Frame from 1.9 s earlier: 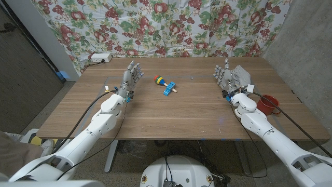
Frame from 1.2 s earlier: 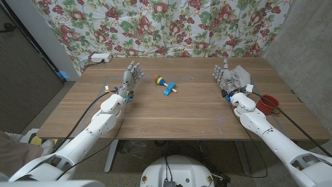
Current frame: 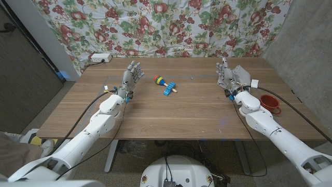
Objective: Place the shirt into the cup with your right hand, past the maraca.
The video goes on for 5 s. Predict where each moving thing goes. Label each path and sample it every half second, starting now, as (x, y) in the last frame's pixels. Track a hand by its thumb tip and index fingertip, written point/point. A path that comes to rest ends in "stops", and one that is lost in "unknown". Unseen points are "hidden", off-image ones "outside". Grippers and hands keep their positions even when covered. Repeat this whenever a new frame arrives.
right robot hand: (224, 57)/(217, 63) (220, 58)/(217, 63) (217, 59)/(218, 63) (215, 60)/(219, 62) (213, 62)/(219, 62) (210, 64)/(219, 61) (210, 64)/(220, 60) (210, 66)/(222, 60) (212, 67)/(224, 60) (214, 68)/(226, 59) (216, 69)/(228, 59)

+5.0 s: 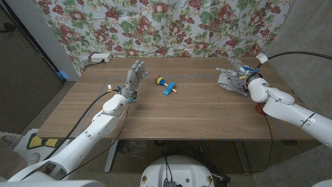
right robot hand: (216, 69)/(228, 59) (218, 70)/(230, 60) (219, 70)/(232, 61) (220, 72)/(233, 62) (221, 73)/(234, 63) (222, 74)/(235, 64) (223, 75)/(236, 65) (224, 75)/(237, 66) (224, 76)/(238, 66) stops

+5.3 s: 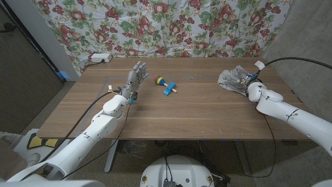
right robot hand: (223, 78)/(238, 70) (223, 79)/(237, 71) (222, 80)/(236, 71) (222, 81)/(236, 72) (223, 83)/(235, 73) (225, 83)/(234, 74) (226, 84)/(233, 75) (226, 84)/(233, 75) (227, 84)/(233, 76) stops

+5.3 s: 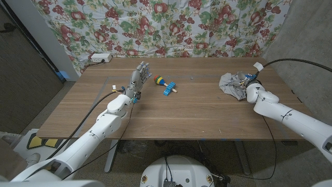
grey shirt: (234, 86) (234, 86) (234, 86) (234, 86) (234, 85) (234, 84) (235, 83) (237, 82) (237, 81) (238, 79) (240, 78)
right robot hand: (230, 85)/(233, 78) (230, 85)/(233, 79) (231, 85)/(234, 79) (231, 84)/(234, 78) (231, 83)/(234, 78) (232, 82)/(235, 76) (233, 80)/(236, 74) (234, 78)/(237, 72) (235, 76)/(238, 70) (237, 74)/(239, 69) (238, 73)/(241, 68)

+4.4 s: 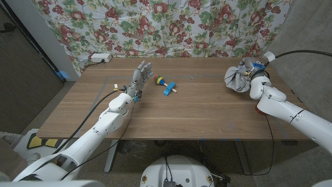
grey shirt: (238, 79) (239, 78) (242, 78) (245, 78) (248, 78) (250, 79) (253, 79) (256, 79) (258, 80) (260, 81) (262, 82)
left robot hand: (144, 61)/(150, 63) (145, 61)/(151, 63) (146, 60)/(152, 62) (147, 60)/(153, 62) (148, 60)/(154, 62) stops
right robot hand: (237, 74)/(239, 69) (238, 73)/(240, 68) (241, 73)/(243, 68) (244, 73)/(246, 68) (247, 73)/(249, 68) (250, 74)/(252, 68) (253, 74)/(255, 69) (255, 74)/(258, 69) (258, 74)/(260, 69) (260, 75)/(263, 70) (262, 76)/(265, 71)

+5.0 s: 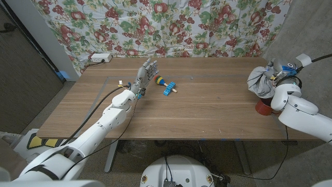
grey shirt: (262, 82) (264, 84) (266, 86) (267, 89) (269, 91) (269, 93) (268, 95) (266, 96) (264, 98) stops
right robot hand: (262, 76)/(265, 71) (264, 78)/(268, 73) (267, 80)/(270, 74) (268, 83)/(271, 77) (270, 85)/(273, 79) (270, 86)/(273, 81) (269, 88)/(271, 83) (267, 90)/(270, 85) (265, 92)/(268, 87) (264, 94)/(267, 88) (262, 93)/(267, 87)

